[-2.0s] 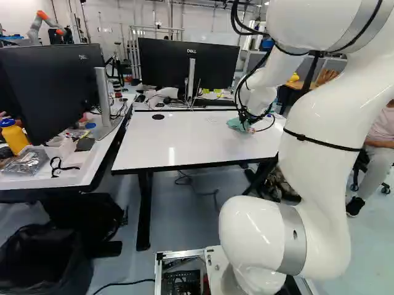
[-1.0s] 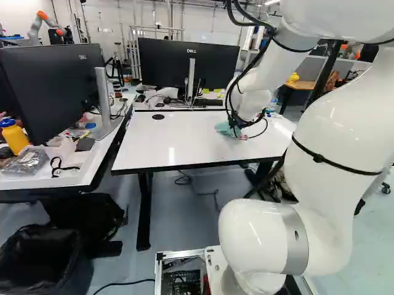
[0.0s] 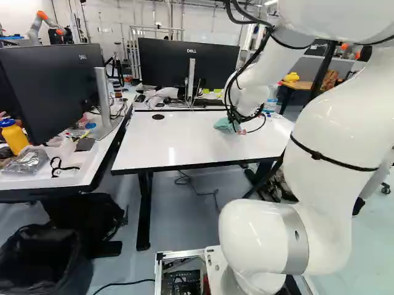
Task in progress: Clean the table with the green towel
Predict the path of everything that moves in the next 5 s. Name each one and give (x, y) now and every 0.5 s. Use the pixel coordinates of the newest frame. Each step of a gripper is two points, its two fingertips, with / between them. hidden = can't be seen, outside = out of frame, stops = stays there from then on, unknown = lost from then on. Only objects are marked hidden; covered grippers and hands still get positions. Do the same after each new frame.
green towel: (227, 125) (225, 116) (222, 112) (216, 110) (213, 111) (212, 116) (211, 119) (211, 120) (211, 120) (212, 119) (213, 116)
robot's right gripper: (231, 123)/(234, 124) (229, 114)/(232, 114) (226, 110)/(229, 110) (219, 108)/(222, 108) (216, 109)/(219, 109) (215, 114)/(218, 115) (215, 119)/(217, 120) (214, 121)/(217, 121) (214, 122)/(217, 123) (218, 120)/(220, 120) (219, 117)/(221, 117)

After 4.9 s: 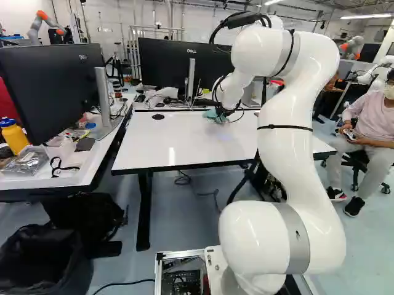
green towel: (214, 116) (211, 114) (207, 114) (205, 117) (204, 119) (207, 121) (208, 120) (208, 117) (208, 115) (206, 116) (204, 118)
robot's right gripper: (219, 117)/(222, 118) (216, 114)/(218, 115) (209, 115)/(212, 115) (205, 117)/(208, 117) (206, 120)/(209, 121) (210, 123)/(212, 124) (215, 122)/(218, 122) (215, 118)/(218, 119) (212, 115)/(215, 116) (208, 117)/(210, 117) (206, 120)/(209, 120)

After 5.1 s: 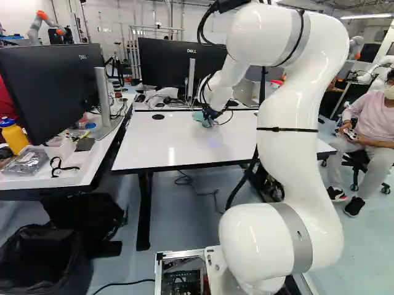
green towel: (204, 119) (209, 120) (214, 122) (219, 124) (224, 127) (223, 128) (222, 128) (222, 128) (220, 124) (217, 119) (214, 113)
robot's right gripper: (206, 121)/(209, 121) (208, 124)/(211, 125) (215, 123)/(218, 124) (224, 123)/(227, 123) (230, 126)/(233, 126) (226, 128)/(229, 129) (224, 128)/(228, 129) (224, 128)/(228, 129) (224, 123)/(227, 123) (222, 114)/(225, 114) (218, 110)/(221, 111)

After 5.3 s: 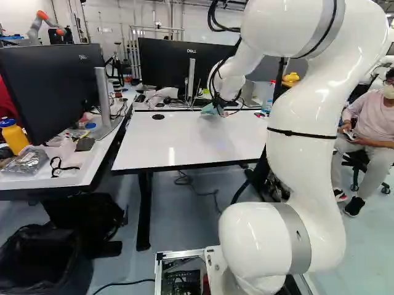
green towel: (212, 110) (211, 112) (209, 114) (207, 116) (206, 117) (207, 116) (205, 115) (202, 114) (198, 117) (197, 120) (199, 122)
robot's right gripper: (215, 108)/(218, 109) (210, 107)/(213, 107) (210, 112)/(213, 112) (209, 117)/(212, 117) (209, 118)/(212, 118) (211, 118)/(214, 119) (209, 115)/(212, 116) (203, 115)/(206, 116) (199, 118)/(202, 118) (198, 121)/(201, 122) (203, 125)/(206, 125)

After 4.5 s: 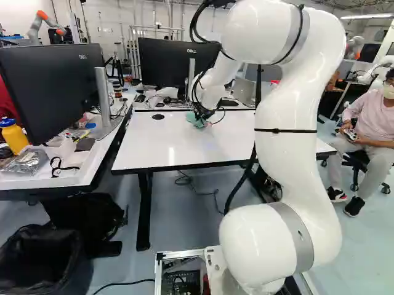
green towel: (197, 120) (199, 122) (205, 121) (210, 120) (214, 119) (213, 116) (208, 114) (202, 113) (198, 115) (196, 118) (197, 121)
robot's right gripper: (198, 121)/(201, 122) (203, 125)/(206, 125) (211, 125)/(214, 125) (218, 123)/(220, 124) (220, 120)/(223, 121) (218, 117)/(221, 117) (212, 115)/(215, 115) (205, 115)/(208, 115) (201, 117)/(203, 117) (198, 120)/(201, 120) (200, 123)/(203, 124)

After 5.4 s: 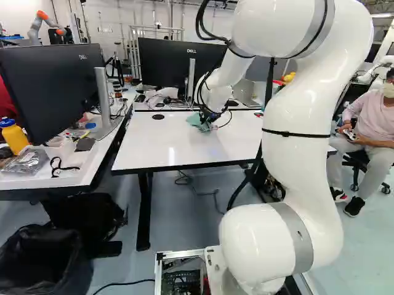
green towel: (199, 122) (202, 125) (204, 127) (206, 129) (206, 129) (206, 129) (202, 124) (198, 125) (200, 129) (204, 134) (206, 144)
robot's right gripper: (203, 125)/(206, 125) (205, 122)/(208, 122) (206, 123)/(209, 123) (210, 127)/(213, 128) (210, 128)/(214, 128) (210, 128)/(214, 128) (205, 122)/(208, 122) (200, 123)/(204, 124) (204, 128)/(208, 128) (205, 128)/(210, 129) (196, 127)/(221, 128)

